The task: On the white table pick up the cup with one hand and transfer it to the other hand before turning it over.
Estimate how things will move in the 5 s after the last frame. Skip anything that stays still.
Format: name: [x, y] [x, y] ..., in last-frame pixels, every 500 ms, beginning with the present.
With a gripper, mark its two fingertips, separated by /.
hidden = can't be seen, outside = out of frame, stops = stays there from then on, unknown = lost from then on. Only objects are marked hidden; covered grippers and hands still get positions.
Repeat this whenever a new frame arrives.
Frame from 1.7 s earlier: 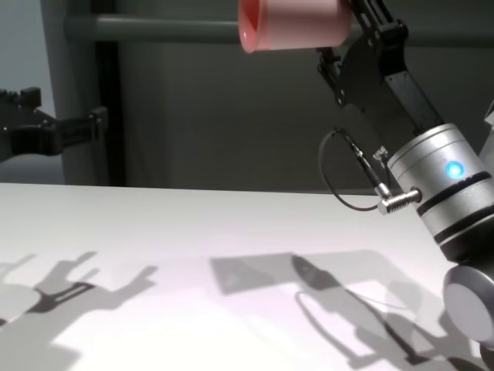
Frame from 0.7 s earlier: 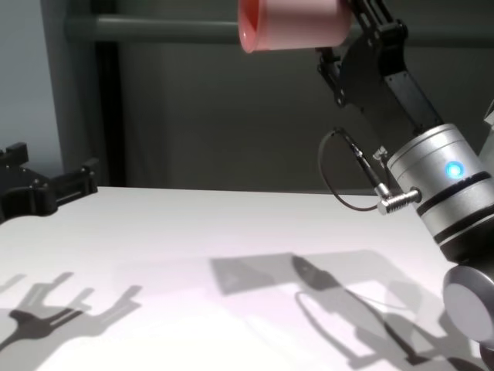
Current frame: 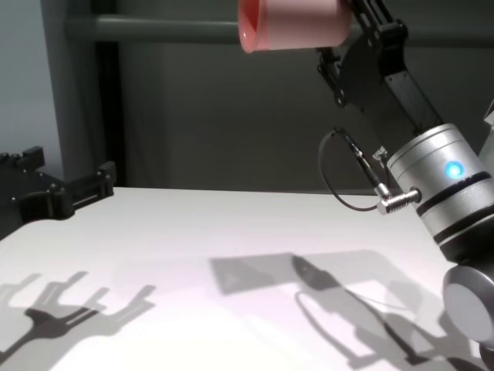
pink plastic cup: [293, 14] [293, 14] [294, 14] [297, 17] [296, 38] [281, 84] [276, 128] [271, 173] [265, 187] [260, 201] [249, 213]
robot's left gripper: [45, 146]/[111, 158] [71, 138]/[135, 152] [77, 140]/[141, 153] stops
robot's right gripper: outside/[310, 26] outside/[310, 26] outside/[310, 26] outside/[320, 23] outside/[323, 31] [292, 35]/[317, 63] [276, 90]/[312, 99] [266, 134]/[304, 134] [259, 156]/[297, 153] [248, 169]/[286, 163] [235, 183]/[272, 175]

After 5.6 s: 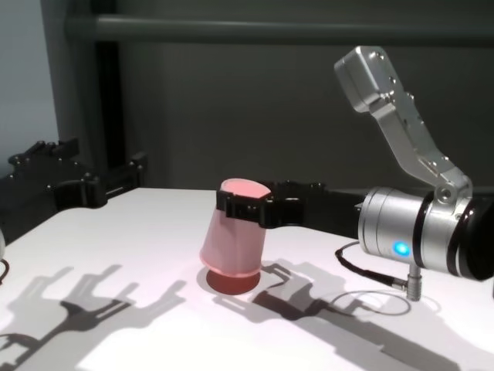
pink plastic cup: [236, 229] [234, 243] stops
robot's right gripper: [221, 199]/[258, 189] [212, 209]/[258, 197] [219, 195]/[270, 184] [268, 161]/[322, 155] [330, 157]/[386, 152] [356, 167]/[414, 163] [356, 180]/[413, 176] stops

